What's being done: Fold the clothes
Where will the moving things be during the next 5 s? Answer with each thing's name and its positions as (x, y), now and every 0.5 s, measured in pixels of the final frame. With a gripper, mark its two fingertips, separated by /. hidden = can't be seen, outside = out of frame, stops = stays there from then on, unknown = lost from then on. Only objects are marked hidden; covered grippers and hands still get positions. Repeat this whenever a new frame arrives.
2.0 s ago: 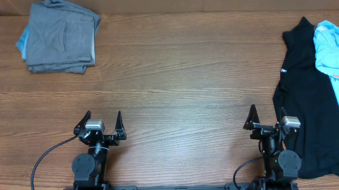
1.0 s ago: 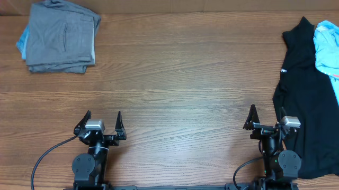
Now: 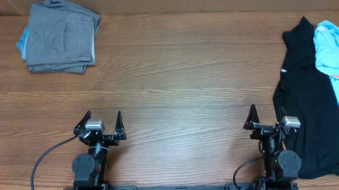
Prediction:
black T-shirt with white logo: (314, 106) (314, 106) (314, 106) (314, 106) (314, 106) (314, 106) (314, 106) (314, 106) (305, 104) (264, 94) (225, 91)
light blue shirt: (331, 55) (331, 55) (331, 55) (331, 55) hidden hidden (331, 55) (331, 55) (328, 58) (310, 72) (283, 77)
plain black garment: hidden hidden hidden hidden hidden hidden hidden hidden hidden (301, 113) (280, 104)
robot's right gripper: (252, 106)/(280, 108) (229, 117)/(248, 108) (229, 124)/(245, 107) (253, 67)/(279, 67) (278, 43)/(303, 55) (289, 55)/(312, 67) (284, 67)/(305, 78) (290, 76)/(291, 77) (285, 70)/(286, 70) (234, 52)/(234, 52) (144, 75)/(144, 75)

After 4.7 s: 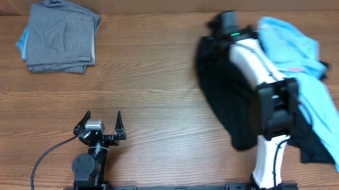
black T-shirt with white logo: (248, 91) (210, 91) (188, 91) (188, 91) (189, 91) (212, 91) (243, 95) (269, 101) stops
light blue shirt: (303, 78) (269, 76) (249, 75) (249, 75) (250, 75) (278, 82) (310, 92) (332, 100) stops
plain black garment: (301, 113) (267, 97) (246, 87) (246, 87) (247, 87) (272, 103) (299, 118) (315, 127) stops
robot's right gripper: (194, 52)/(194, 52) (139, 79)/(148, 76) (202, 50)/(224, 53) (203, 57)/(225, 59) (217, 61)/(224, 61) (250, 62)/(251, 62) (321, 91)/(322, 91) (331, 59)/outside (272, 45)/(294, 58) (243, 69)/(268, 80) (211, 108)/(238, 108)

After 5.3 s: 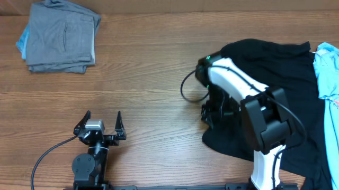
black T-shirt with white logo: (269, 101) (269, 101) (269, 101) (272, 95) (270, 74) (263, 61) (264, 52) (268, 49) (204, 69) (200, 105) (200, 105)
light blue shirt: (332, 100) (332, 100) (332, 100) (332, 100) (331, 100) (325, 108) (322, 113) (322, 113) (305, 111) stops
plain black garment: (315, 127) (315, 127) (315, 127) (315, 127) hidden (299, 121) (295, 120) (292, 119) (289, 117) stops
robot's right gripper: (214, 129)/(240, 127) (198, 138)/(223, 136) (203, 143)/(210, 143) (217, 118)/(217, 118) (234, 64)/(234, 64) (261, 12)/(261, 12) outside outside (191, 13)/(191, 13) (245, 27)/(272, 28) (273, 42)/(295, 49)

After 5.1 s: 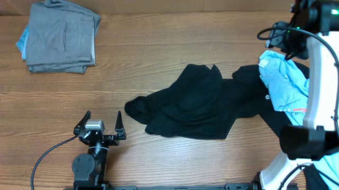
light blue shirt: (303, 111) (303, 111) (303, 111) (304, 111) (312, 113) (329, 118) (331, 116) (331, 116) (331, 116) (331, 116) (331, 113)
plain black garment: (289, 117) (289, 117) (289, 117) (289, 117) (298, 119) (313, 119) (316, 116) stops
robot's right gripper: (270, 48)/(290, 54) (259, 64)/(273, 69) (250, 74)/(266, 78) (253, 75)/(267, 79) (271, 72)/(271, 72) (337, 58)/outside (335, 68)/(335, 68) outside outside outside (334, 143)/(334, 143)

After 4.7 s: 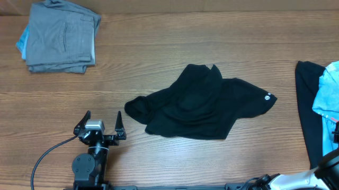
light blue shirt: (331, 116) (331, 110) (335, 87) stops
plain black garment: (316, 116) (317, 112) (327, 95) (320, 101) stops
robot's left gripper: (89, 112)/(117, 111) (89, 112)/(117, 111) (89, 112)/(117, 111) (89, 112)/(117, 111) (89, 112)/(117, 111) (89, 112)/(117, 111) (96, 110)/(123, 111) (103, 107)/(130, 108) (126, 107)/(150, 101) (134, 110)/(158, 103) (142, 113)/(147, 112)
robot's right gripper: (336, 143)/(336, 143) (334, 142)/(334, 142) outside (330, 89)/(333, 103) (334, 59)/outside (242, 56)/(261, 67) (187, 83)/(215, 82) (190, 74)/(219, 74) (193, 74)/(222, 73) (211, 72)/(239, 76) (201, 78)/(224, 80)

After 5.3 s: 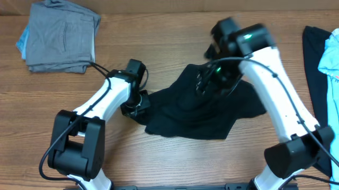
black T-shirt with white logo: (200, 105) (191, 106) (191, 106) (191, 106) (191, 106) (191, 106) (191, 106) (190, 103) (186, 97) (184, 84) (192, 106)
robot's left gripper: (140, 111)/(141, 111) (126, 109)/(126, 109) (126, 109)/(126, 109) (126, 111)/(126, 111) (126, 112)/(127, 112) (127, 112)/(127, 112) (126, 112)/(127, 112) (126, 107)/(126, 107) (117, 89)/(117, 89) (91, 80)/(91, 80) (52, 95)/(52, 95)
robot's right gripper: (195, 96)/(216, 96) (166, 122)/(185, 115) (134, 136)/(149, 124) (134, 131)/(150, 122) (137, 134)/(150, 129) (136, 135)/(148, 132) (151, 131)/(151, 131) (160, 112)/(160, 112) (210, 81)/(210, 81) (293, 55)/(293, 55) outside

